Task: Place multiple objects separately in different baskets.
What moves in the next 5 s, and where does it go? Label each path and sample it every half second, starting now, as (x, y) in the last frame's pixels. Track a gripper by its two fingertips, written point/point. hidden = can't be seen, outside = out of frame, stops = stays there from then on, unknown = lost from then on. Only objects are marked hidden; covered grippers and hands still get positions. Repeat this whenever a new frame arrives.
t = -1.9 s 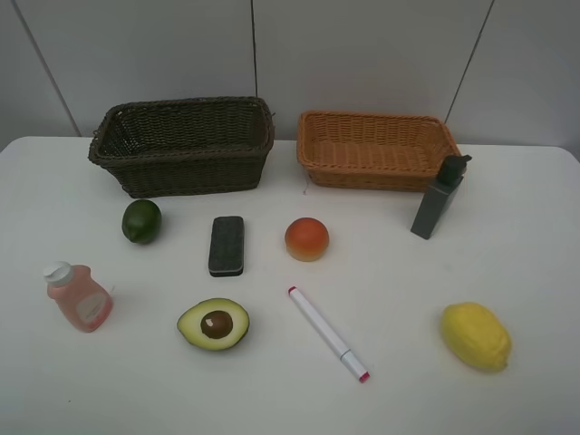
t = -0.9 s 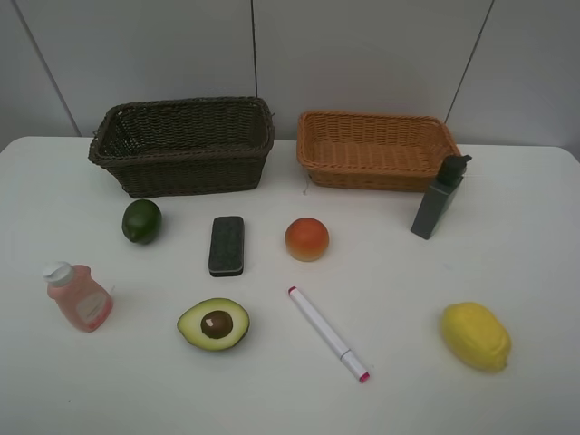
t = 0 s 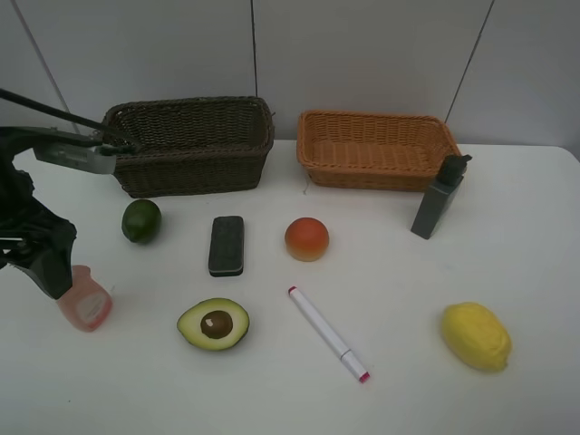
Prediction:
pink bottle with white cap: (80, 297) (80, 297) (85, 300) (92, 271) (132, 156) (150, 130) (164, 134) (179, 147) (183, 153) stops
left gripper: (0, 270)/(58, 298) (37, 281)/(96, 303) (59, 286)/(102, 305) (71, 256)/(104, 274) (111, 145)/(145, 157) (125, 119)/(160, 123) (123, 102)/(169, 96) (80, 127)/(144, 121) (59, 235)/(127, 234) (108, 236)/(163, 237) (119, 241)/(162, 241)

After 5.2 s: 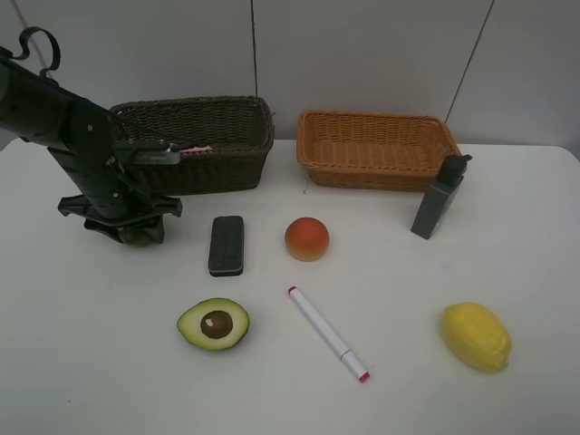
dark green lime: (139, 226) (226, 128) (319, 97) (333, 136) (323, 143) stops
black and blue board eraser: (227, 246) (227, 246) (227, 246) (227, 246) (227, 246) (227, 246) (227, 246) (223, 245) (224, 208) (199, 105) (167, 138)
left gripper: (121, 242)/(160, 242) (211, 139)/(251, 142) (306, 107)/(338, 105) (312, 129)/(349, 129) (271, 127)/(327, 127) (214, 169)/(275, 174) (194, 232)/(251, 236) (198, 254)/(242, 257) (204, 216)/(245, 219) (174, 103)/(219, 102) (127, 108)/(179, 102)

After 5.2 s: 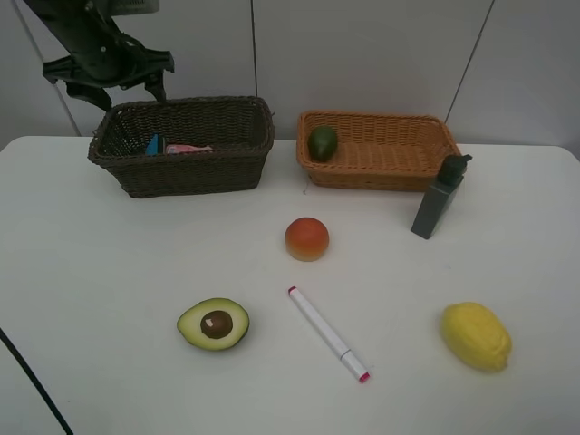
avocado half with pit: (214, 324) (214, 324) (214, 324) (214, 324) (212, 325) (204, 325) (202, 308) (278, 207) (360, 122) (369, 135) (360, 140)
left gripper: (108, 110)/(163, 101) (125, 141)/(177, 146) (155, 246)/(187, 268) (179, 322)/(199, 347) (202, 327)/(223, 354) (209, 329)/(228, 360) (215, 309)/(235, 340) (284, 203)/(306, 217) (350, 105)/(375, 106) (331, 88)/(368, 98) (238, 86)/(294, 103)

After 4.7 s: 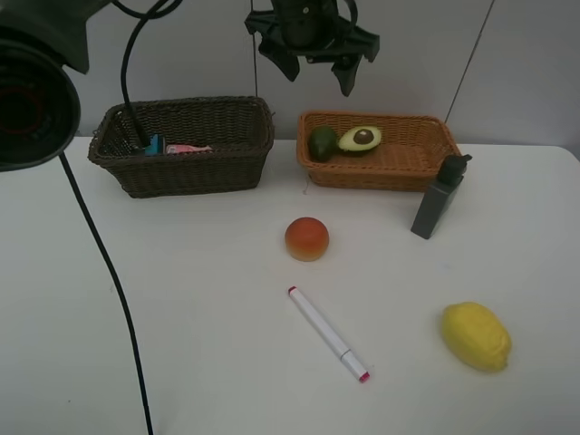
left gripper: (293, 80)/(346, 95) (158, 105)/(205, 118) (0, 145)/(24, 149) outside outside outside outside outside outside outside outside
right gripper: outside outside outside outside outside outside outside (563, 271)/(578, 267) (469, 316)/(545, 307) (450, 338)/(520, 322) (452, 360)/(517, 344)

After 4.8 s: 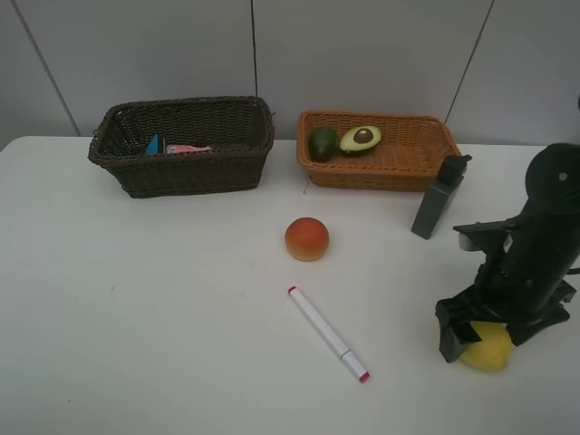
yellow lemon: (476, 336) (482, 334) (492, 174) (437, 106) (420, 130) (423, 145) (408, 150) stops
dark grey pump bottle: (440, 198) (440, 198) (440, 198) (440, 198) (440, 198) (440, 198) (440, 198) (440, 198) (440, 198) (442, 199) (412, 150)
right gripper: (449, 361)/(517, 344) (459, 360)/(517, 344) (466, 200)/(523, 180) (415, 124)/(454, 117) (402, 143)/(453, 142) (421, 60)/(483, 83) (436, 123)/(506, 154) (430, 154)/(499, 185) (417, 184)/(482, 209) (421, 200)/(465, 215) (394, 157)/(423, 162)

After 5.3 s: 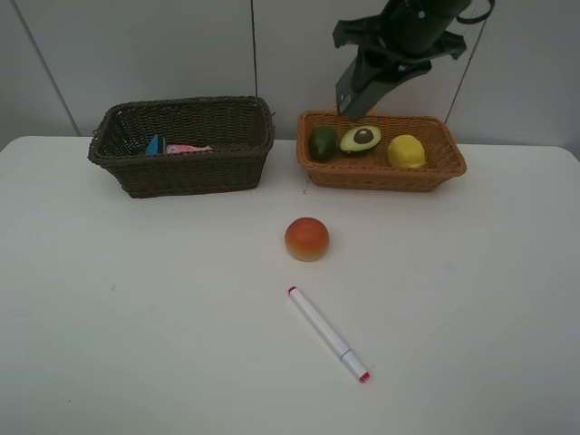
dark grey pump bottle: (370, 83) (272, 66) (235, 114) (232, 140) stops
red-orange peach: (306, 239) (306, 239) (306, 239) (306, 239) (306, 239) (306, 239) (306, 239) (312, 239) (311, 162) (354, 128) (362, 156)
right gripper: (351, 94)/(379, 94) (255, 75)/(281, 78) (212, 95)/(252, 95) (222, 102)/(277, 100) (259, 139)/(317, 136) (285, 217)/(342, 201) (281, 245)/(335, 228) (291, 253)/(334, 235) (289, 174)/(333, 154) (331, 121)/(377, 110) (335, 132)/(387, 124)

